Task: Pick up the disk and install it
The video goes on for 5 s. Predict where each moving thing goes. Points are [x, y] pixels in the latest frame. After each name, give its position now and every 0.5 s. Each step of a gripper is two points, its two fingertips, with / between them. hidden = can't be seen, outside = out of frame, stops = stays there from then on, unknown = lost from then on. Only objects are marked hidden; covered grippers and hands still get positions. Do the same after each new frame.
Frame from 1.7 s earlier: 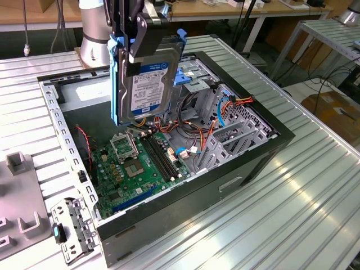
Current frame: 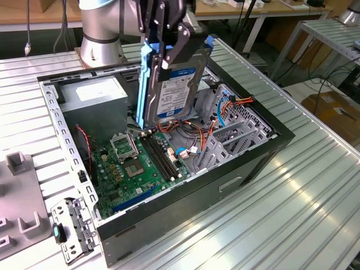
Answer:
hard disk in blue caddy: [172, 84] [180, 84] [189, 84] [197, 90] [207, 94] [216, 94] [223, 93] [230, 92] [236, 91] [241, 95] [244, 97]
gripper: [155, 70]/[163, 80] [169, 67]/[178, 77] [178, 67]/[187, 77] [185, 74]/[194, 85] [194, 80]/[204, 90] [205, 79]/[215, 89] [214, 78]/[224, 88] [222, 77]/[232, 86] [229, 76]/[240, 85] [235, 79]/[245, 88] [238, 82]/[249, 92]

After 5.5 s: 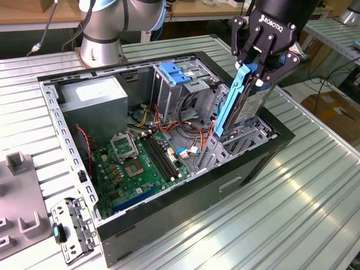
hard disk in blue caddy: [246, 98] [246, 100] [245, 102] [245, 103] [244, 104] [244, 106] [242, 108] [241, 110] [240, 113] [238, 116] [236, 120]
gripper: [240, 83]/[251, 92] [240, 85]/[250, 94] [240, 86]/[250, 95] [240, 88]/[250, 97] [239, 89]/[249, 98] [239, 90]/[249, 99] [238, 92]/[248, 101] [236, 95]/[246, 104] [235, 97]/[245, 106] [234, 100]/[243, 109] [231, 105]/[241, 114]

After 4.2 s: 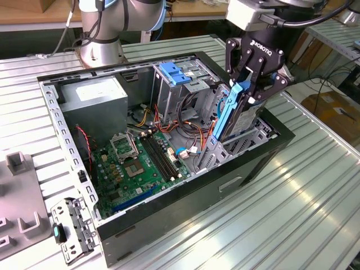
hard disk in blue caddy: [239, 114] [237, 118] [235, 122] [233, 125] [232, 129] [232, 129] [231, 131] [229, 134] [224, 145] stops
gripper: [235, 98]/[244, 107] [232, 103]/[242, 112] [231, 107]/[240, 115] [229, 110]/[238, 119] [227, 114]/[236, 123] [227, 114]/[235, 123] [227, 115]/[235, 123] [225, 118]/[233, 127] [224, 117]/[234, 127] [222, 120]/[233, 131] [226, 124]/[228, 127]

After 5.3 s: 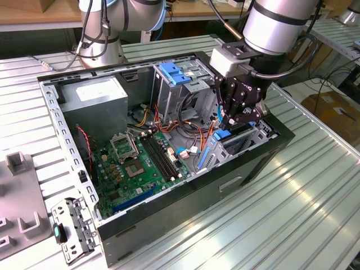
gripper: [227, 126]/[227, 126] [227, 126]/[227, 126] [227, 126]/[227, 126] [227, 126]/[228, 126] [230, 124]/[230, 125] [236, 122]/[236, 122] [237, 121]/[237, 121] [242, 117]/[243, 117] [247, 113]/[247, 113] [248, 112]/[249, 113] [250, 111]/[250, 111]

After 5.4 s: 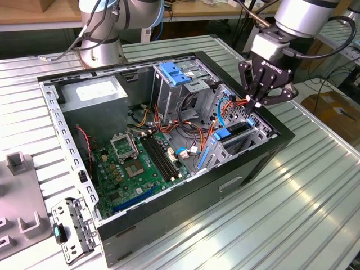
gripper: [250, 110]/[251, 110] [252, 108]/[252, 108] [253, 107]/[253, 107] [255, 104]/[255, 104] [256, 101]/[256, 101] [256, 101]/[256, 101] [256, 101]/[256, 101] [256, 101]/[256, 101] [257, 101]/[258, 101] [258, 96]/[258, 96] [256, 95]/[259, 97]

